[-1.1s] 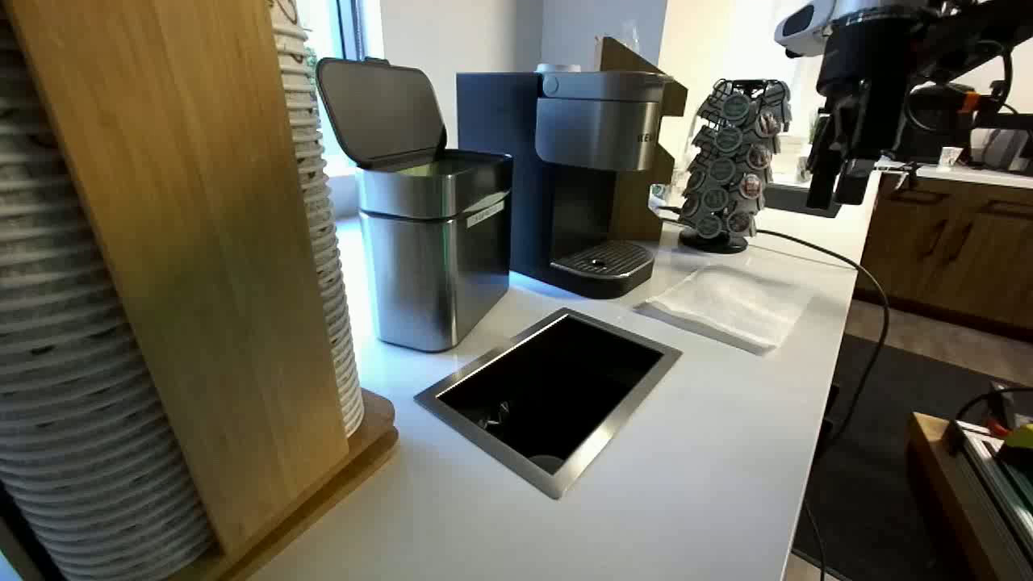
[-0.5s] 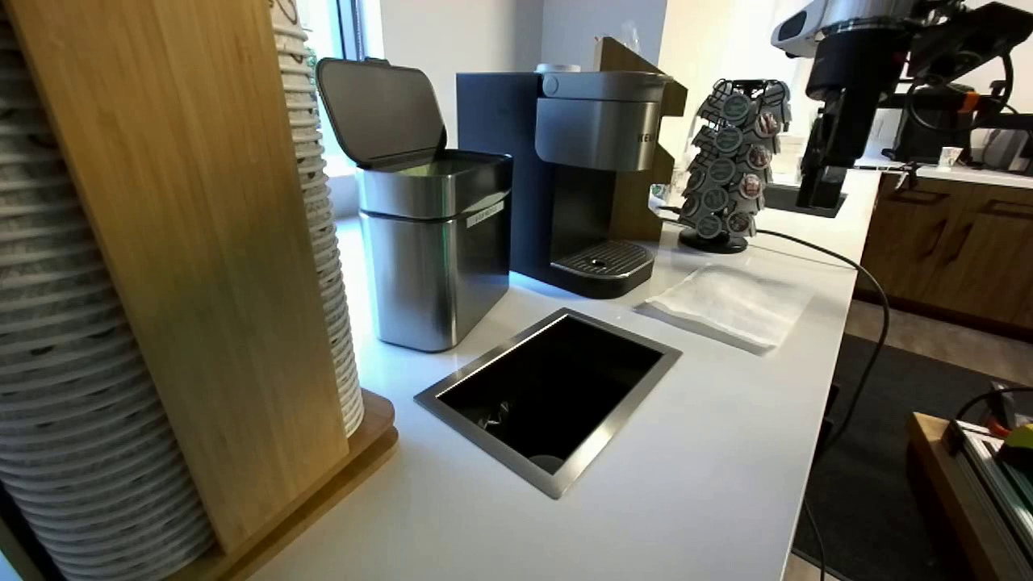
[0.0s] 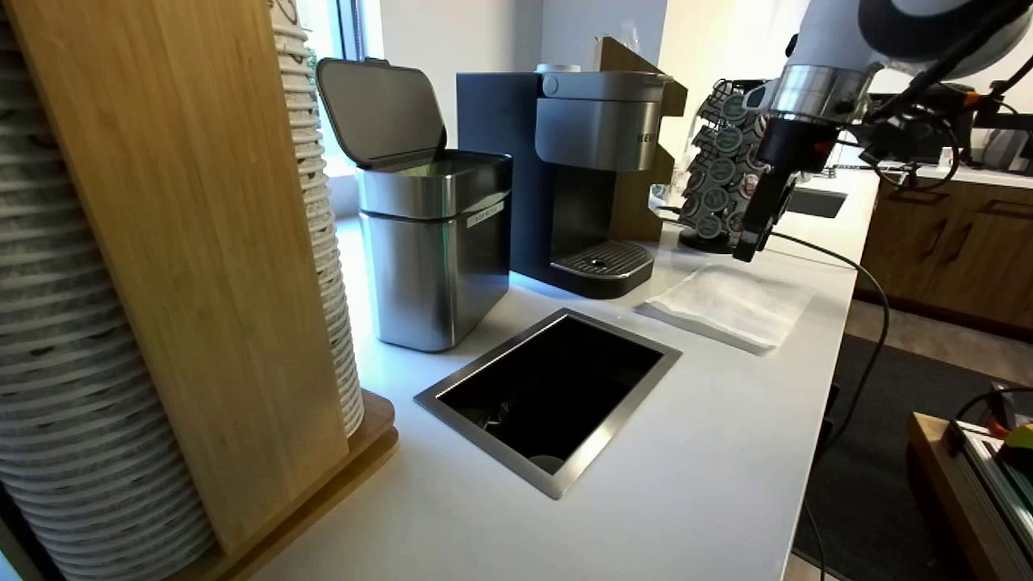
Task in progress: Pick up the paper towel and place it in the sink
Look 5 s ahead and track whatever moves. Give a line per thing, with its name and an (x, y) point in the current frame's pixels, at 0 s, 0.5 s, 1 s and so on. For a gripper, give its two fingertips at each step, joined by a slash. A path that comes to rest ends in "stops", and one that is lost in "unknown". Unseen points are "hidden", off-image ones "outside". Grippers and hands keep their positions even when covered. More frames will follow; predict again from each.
white paper towel: (728, 307) (728, 307) (728, 307) (729, 307) (727, 307) (703, 318) (664, 325) (603, 317) (567, 327) (558, 344) (549, 361)
gripper: (753, 249)/(742, 260) (758, 276)/(741, 289) (761, 279)/(742, 291) (747, 282)/(723, 295) (734, 300)/(716, 311) (705, 315)/(701, 318) (668, 319)/(668, 320) (600, 293)/(599, 293) (572, 313)/(572, 313) (571, 327)/(562, 338) (578, 322)/(558, 340)

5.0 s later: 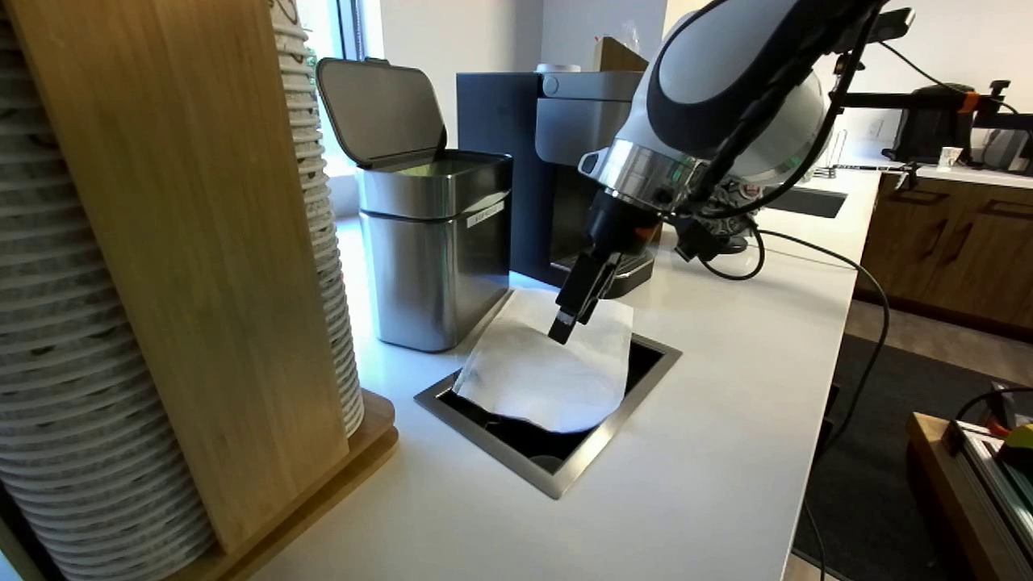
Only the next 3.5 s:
gripper: (578, 322)/(558, 340) (572, 300)/(553, 317) (565, 338)/(558, 347) (580, 404)/(580, 404) (579, 405)/(577, 416) (570, 339)/(561, 362) (632, 291)/(617, 306) (699, 260)/(682, 272)

